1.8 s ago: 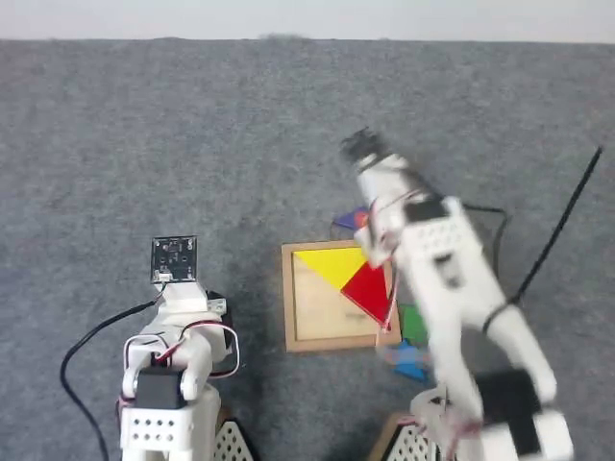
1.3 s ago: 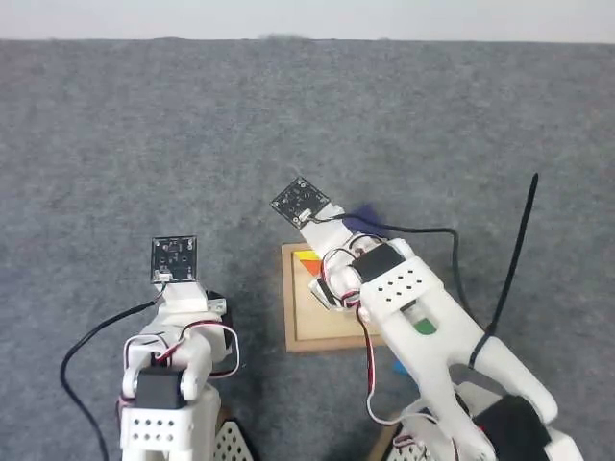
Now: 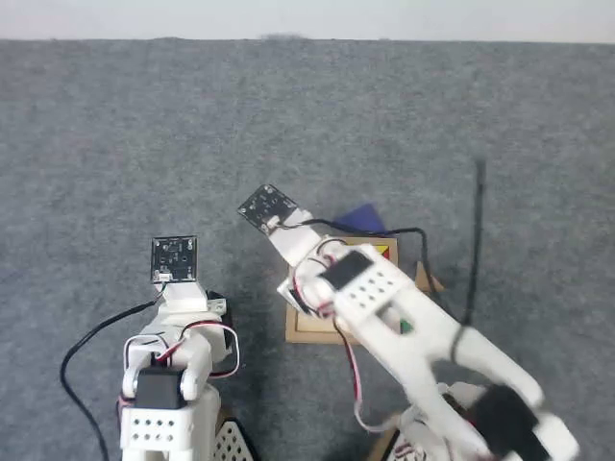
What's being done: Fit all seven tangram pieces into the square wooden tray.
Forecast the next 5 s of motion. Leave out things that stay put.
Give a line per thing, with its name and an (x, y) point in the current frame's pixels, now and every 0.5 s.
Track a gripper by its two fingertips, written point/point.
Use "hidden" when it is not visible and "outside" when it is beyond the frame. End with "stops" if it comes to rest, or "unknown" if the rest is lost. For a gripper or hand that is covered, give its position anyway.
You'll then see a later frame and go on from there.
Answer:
right gripper: (294, 289)/(312, 274) (311, 292)/(330, 278) (307, 296)/(326, 280) (307, 296)/(326, 280) (302, 300)/(322, 283) (301, 298)/(321, 281) (299, 294)/(321, 277) (300, 290)/(321, 272) (329, 291)/(350, 275) (392, 293)/(415, 280) (409, 290)/(434, 278)

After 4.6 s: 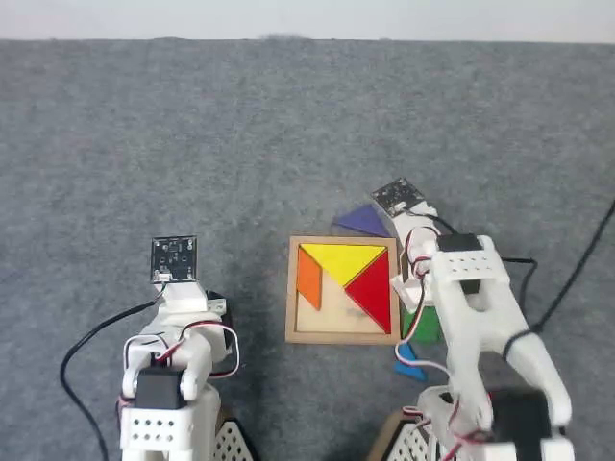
right gripper: (405, 293)/(428, 280) (410, 289)/(435, 278) (388, 295)/(413, 279) (398, 283)/(424, 269) (407, 272)/(434, 259) (409, 260)/(435, 247) (391, 277)/(417, 263) (384, 282)/(411, 268) (393, 278)/(420, 265) (405, 272)/(431, 260) (414, 265)/(442, 257)

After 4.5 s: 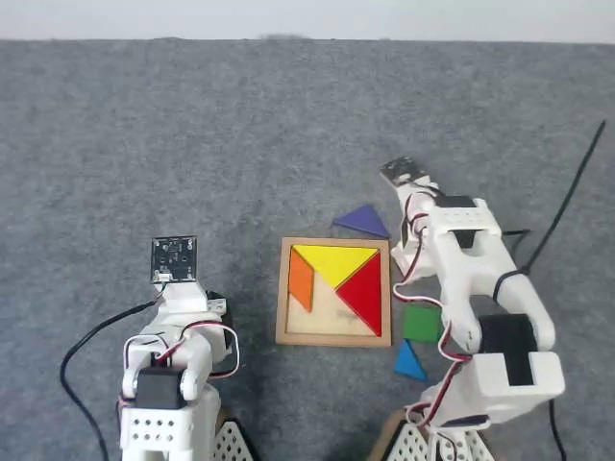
right gripper: (405, 272)/(431, 260) (414, 265)/(442, 257) (398, 259)/(426, 248) (399, 254)/(425, 241) (409, 240)/(435, 228) (413, 235)/(439, 223) (406, 238)/(432, 226) (389, 253)/(415, 241) (372, 269)/(398, 255) (377, 270)/(403, 257) (387, 269)/(414, 256)

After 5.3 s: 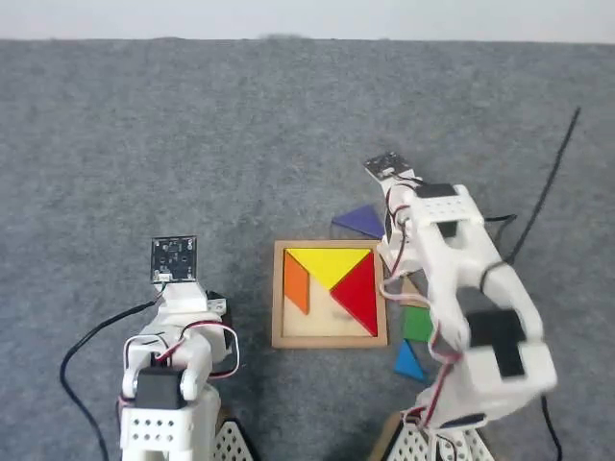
small tan triangle: (412, 295) (412, 295) hidden hidden hidden (392, 269) (395, 263) (412, 262) (411, 263) (412, 263) (411, 269)
right gripper: (391, 268)/(418, 255) (397, 295)/(424, 282) (391, 288)/(418, 276) (390, 281)/(417, 269) (386, 274)/(412, 262) (381, 266)/(406, 254) (386, 259)/(410, 249) (400, 259)/(425, 249) (392, 261)/(422, 250) (398, 259)/(423, 249) (399, 260)/(422, 252)

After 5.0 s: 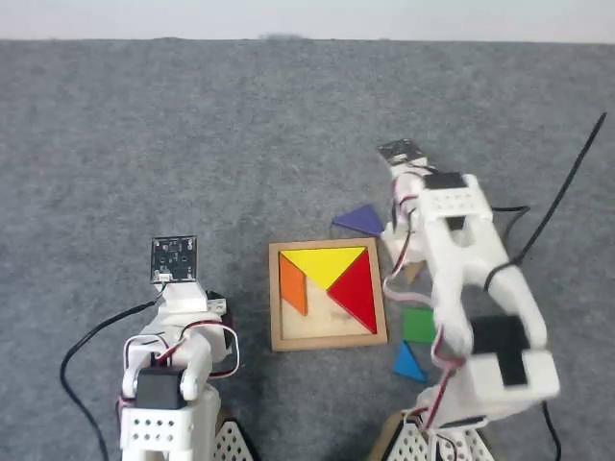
small tan triangle: (411, 269) hidden hidden hidden hidden hidden (320, 309) stops
right gripper: (399, 260)/(422, 252) (346, 282)/(367, 270) (304, 300)/(324, 285) (303, 303)/(322, 287) (300, 307)/(320, 291) (298, 307)/(320, 289) (301, 299)/(324, 281) (324, 312)/(344, 295) (327, 330)/(344, 316) (323, 321)/(338, 307) (322, 339)/(335, 327)

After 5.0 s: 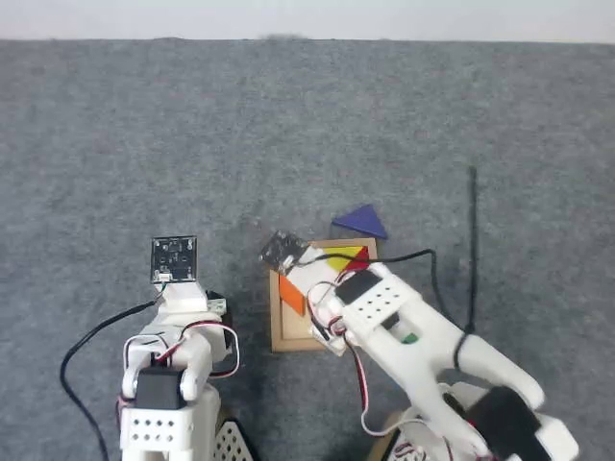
small tan triangle: (320, 309) hidden hidden (311, 289) (311, 289) (311, 289) (311, 289) (311, 289) hidden hidden hidden
green square: (421, 326) (421, 326) (421, 326) (421, 326) (421, 326) (421, 329) (389, 313) (353, 306) (328, 309) (328, 306) hidden
right gripper: (322, 339)/(335, 327) (307, 321)/(321, 308) (344, 315)/(362, 302) (381, 309)/(404, 296) (393, 327)/(434, 310) (401, 327)/(437, 313) (369, 313)/(402, 296) (334, 309)/(363, 288) (308, 315)/(336, 291) (306, 315)/(335, 287) (303, 317)/(331, 287)

